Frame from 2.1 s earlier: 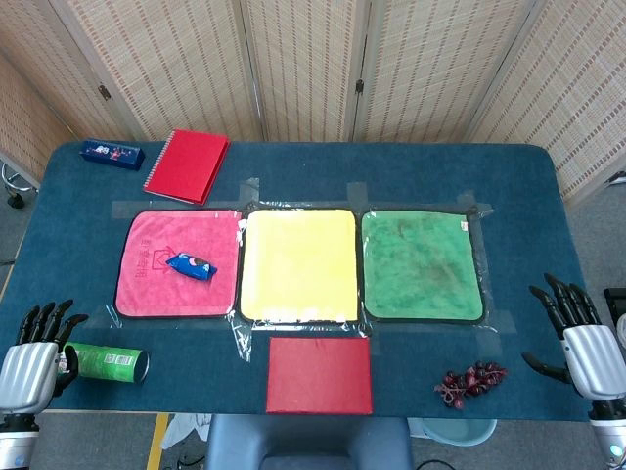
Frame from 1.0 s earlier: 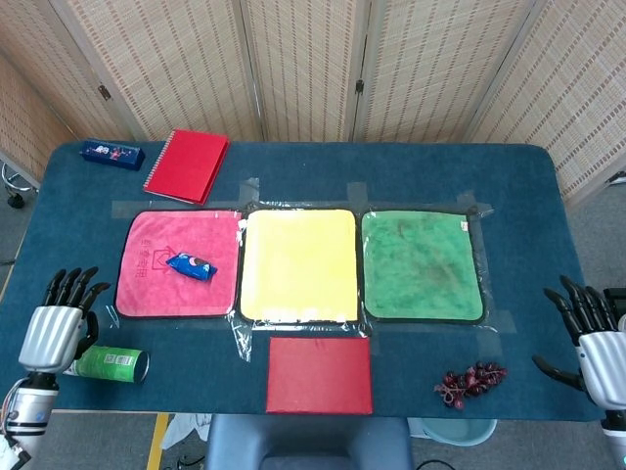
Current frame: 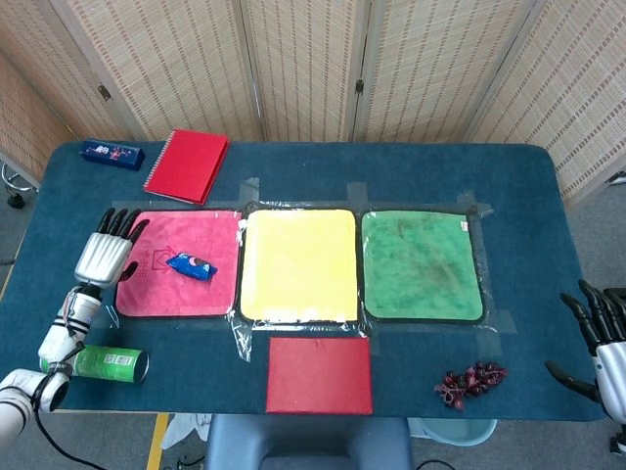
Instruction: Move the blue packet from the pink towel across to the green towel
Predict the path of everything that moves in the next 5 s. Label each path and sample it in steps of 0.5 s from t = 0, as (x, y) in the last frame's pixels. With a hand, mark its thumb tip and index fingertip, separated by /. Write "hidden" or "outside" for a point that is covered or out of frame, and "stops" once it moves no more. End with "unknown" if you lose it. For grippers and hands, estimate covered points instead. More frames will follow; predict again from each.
blue snack packet: (192, 266) (192, 266) (197, 267) (224, 272) (257, 275) (262, 267) (262, 268) (268, 271) hidden (277, 271) (282, 272)
left robot hand: (136, 262)/(149, 220) (144, 258)/(159, 215) (167, 258)/(184, 216) (211, 260)/(233, 221) (246, 263)/(273, 226) (244, 267)/(270, 230) (247, 270)/(270, 236) (264, 271)/(287, 238) (281, 275)/(311, 242) (273, 268)/(300, 232) (272, 273)/(298, 240)
right robot hand: (546, 362)/(560, 294) (547, 361)/(563, 293) (548, 361)/(564, 293) (553, 363)/(572, 295) (555, 364)/(575, 295) (553, 363)/(572, 295) (557, 366)/(577, 298) (563, 367)/(584, 299) stops

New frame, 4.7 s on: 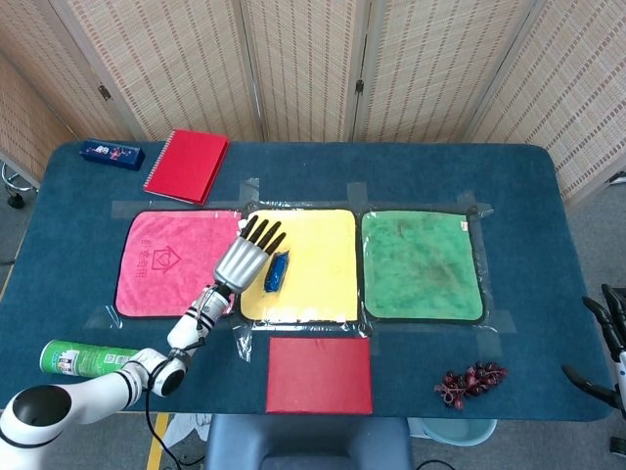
blue snack packet: (277, 271) (285, 273) (291, 273) (293, 270) (293, 270) (293, 270) (293, 270) (293, 270) hidden hidden hidden
left robot hand: (260, 267)/(286, 233) (280, 276)/(306, 244) (294, 278)/(322, 244) (261, 267)/(282, 222) (179, 258)/(185, 207) (133, 276)/(136, 224) (111, 294)/(110, 241) (92, 308)/(88, 255) (84, 317)/(78, 264) (81, 321)/(75, 268) (84, 322)/(78, 269)
right robot hand: (561, 366)/(583, 298) (566, 368)/(588, 300) (568, 368)/(591, 300) (550, 364)/(560, 296) (498, 352)/(474, 289) (429, 328)/(391, 286) (355, 305)/(331, 282) (304, 289)/(285, 276) (292, 286)/(270, 273) (292, 285)/(270, 274) (309, 281)/(291, 266)

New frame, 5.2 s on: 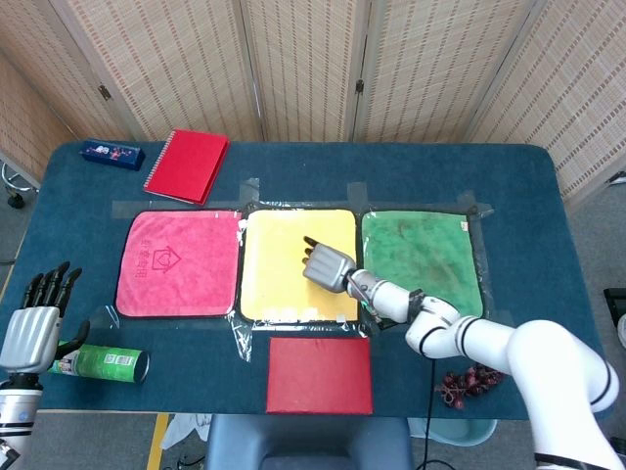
blue snack packet: hidden (343, 270) (343, 268) (351, 267) hidden hidden (391, 265) (398, 265) (404, 264) (408, 264) (411, 264)
left robot hand: (86, 321)/(80, 269) (92, 320)/(85, 268) (88, 323)/(82, 271) (86, 325)/(80, 273) (92, 324)/(86, 272) (92, 324)/(87, 272) (91, 325)/(86, 274) (92, 326)/(87, 274) (88, 328)/(82, 276) (80, 332)/(72, 279) (73, 336)/(63, 283)
right robot hand: (321, 278)/(303, 260) (344, 281)/(330, 256) (335, 281)/(317, 262) (344, 281)/(328, 264) (379, 279)/(364, 262) (383, 283)/(363, 267) (380, 284)/(359, 270) (390, 282)/(373, 266) (430, 291)/(417, 267) (484, 308)/(474, 273) (538, 326)/(531, 280)

